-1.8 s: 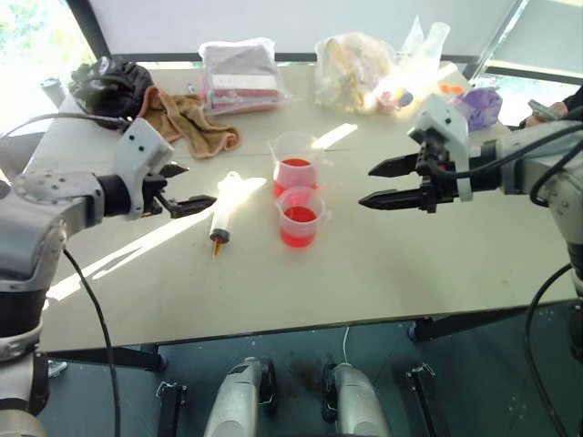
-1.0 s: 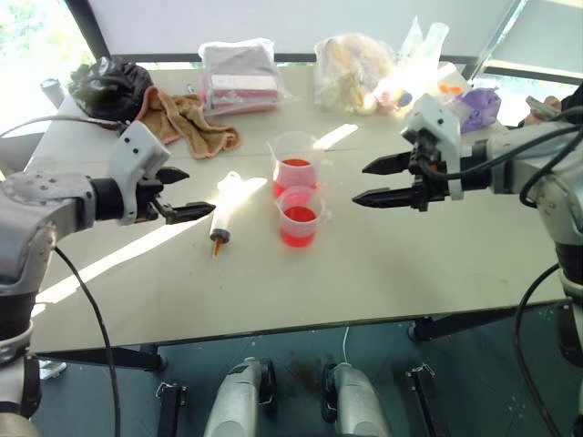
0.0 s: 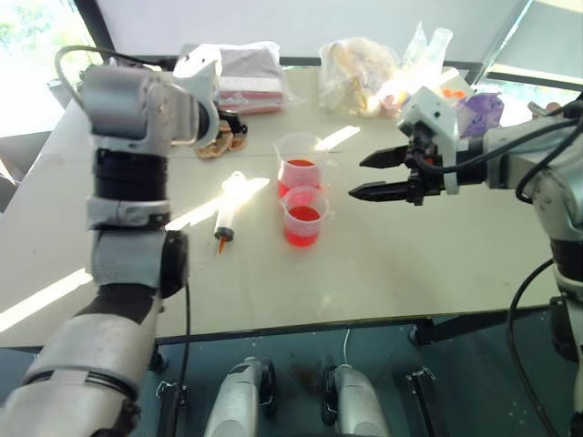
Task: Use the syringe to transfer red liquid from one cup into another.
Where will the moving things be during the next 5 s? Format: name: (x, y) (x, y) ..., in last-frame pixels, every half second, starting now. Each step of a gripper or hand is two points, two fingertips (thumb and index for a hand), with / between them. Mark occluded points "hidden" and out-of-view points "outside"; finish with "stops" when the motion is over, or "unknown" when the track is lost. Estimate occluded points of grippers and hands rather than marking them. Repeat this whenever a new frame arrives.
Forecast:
clear syringe with orange tip: (229, 210) (229, 210) hidden (229, 210) (225, 194) (222, 47) (312, 91) (310, 119) (305, 133) stops
left gripper: (247, 129)/(223, 122) (245, 164)/(209, 158) (247, 191)/(209, 186) (241, 200)/(219, 196) (234, 188)/(218, 185) (236, 26)/(212, 25) (331, 84)/(305, 73) (326, 115)/(303, 105) (321, 128)/(299, 119) stops
right gripper: (348, 193)/(359, 164) (347, 196)/(358, 168) (346, 201)/(359, 173) (348, 202)/(362, 173) (347, 203)/(362, 175) (351, 183)/(368, 155) (358, 130)/(383, 105) (341, 69)/(369, 56) (309, 84)/(324, 79) (304, 89)/(314, 86) (303, 96)/(310, 90)
human hand: (551, 104)/(544, 117) (552, 108)/(545, 120) (551, 106)/(545, 124) (551, 105)/(547, 127) (550, 105)/(547, 127) (550, 106)/(547, 127) (547, 106)/(547, 126) outside outside (551, 105)/(564, 136) (549, 104)/(561, 135)

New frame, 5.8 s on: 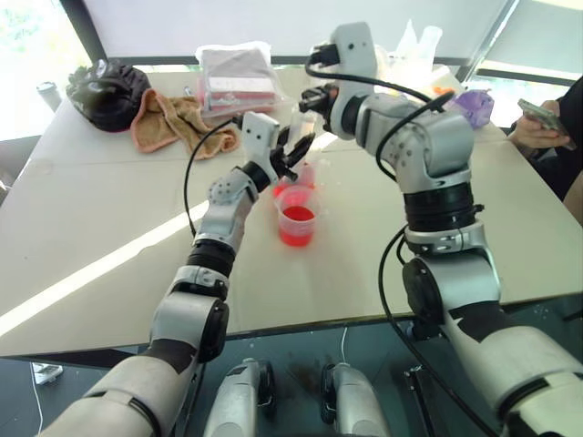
clear syringe with orange tip: (300, 137) (302, 133) (304, 133) (305, 118) (303, 79) (304, 75) (309, 134) (309, 146) stops
left gripper: (315, 133)/(293, 124) (317, 131)/(295, 122) (320, 133)/(298, 124) (321, 114)/(297, 106) (323, 67)/(293, 63) (325, 61)/(293, 56) (327, 133)/(300, 121) (327, 145)/(300, 132) stops
right gripper: (300, 106)/(303, 95) (302, 99)/(305, 84) (308, 90)/(312, 78) (320, 85)/(327, 80) (339, 96)/(347, 93) (364, 100)/(372, 97) (363, 79)/(372, 76) (329, 82)/(337, 79) (318, 105)/(326, 102) (318, 96)/(326, 93) (311, 84)/(319, 81)

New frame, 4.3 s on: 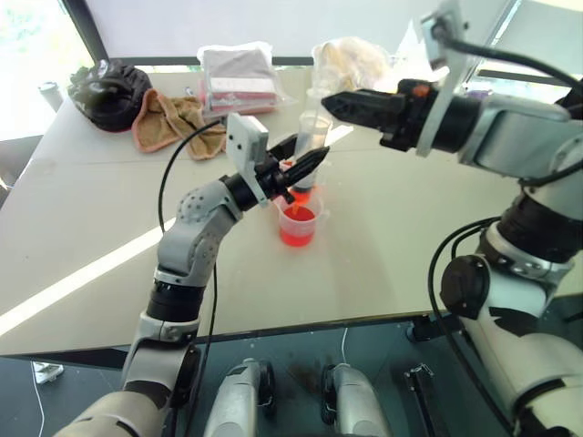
clear syringe with orange tip: (311, 147) (311, 148) (310, 148) (310, 152) (309, 161) (310, 164) (316, 161) (325, 158) (307, 136) (292, 109) (252, 152)
left gripper: (330, 147)/(302, 133) (330, 147)/(302, 134) (328, 147)/(302, 134) (329, 150)/(302, 136) (329, 156)/(303, 142) (330, 157)/(304, 143) (336, 155)/(309, 142) (345, 154)/(318, 139) (325, 130)/(298, 119) (310, 98)/(281, 95) (263, 142)/(243, 133)
right gripper: (321, 101)/(329, 98) (313, 89)/(322, 86) (317, 82)/(324, 80) (317, 88)/(325, 86) (317, 105)/(324, 102) (317, 114)/(324, 111) (317, 116)/(324, 112) (323, 118)/(331, 115) (389, 153)/(397, 149) (375, 169)/(383, 165) (362, 177)/(369, 173)
human hand: outside outside outside outside (547, 101)/(552, 129) (542, 101)/(554, 132) outside outside outside (556, 109)/(570, 141) (555, 109)/(569, 141)

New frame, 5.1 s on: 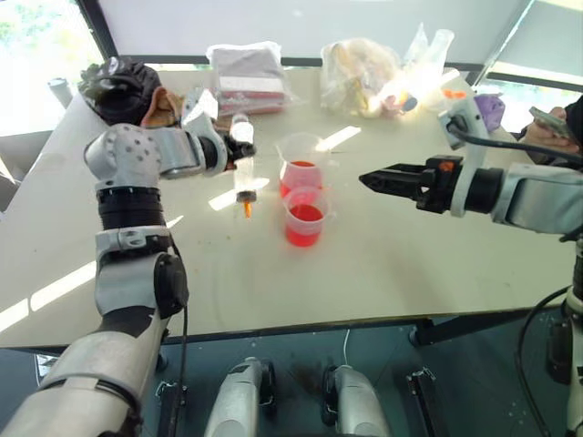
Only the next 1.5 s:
clear syringe with orange tip: (244, 160) (241, 211) (244, 212) (249, 212)
left gripper: (254, 150)/(235, 141) (253, 199)/(235, 188) (254, 197)/(236, 182) (222, 162)/(189, 151)
right gripper: (359, 178)/(366, 175) (359, 181)/(366, 178) (358, 182)/(365, 179) (356, 215)/(370, 197)

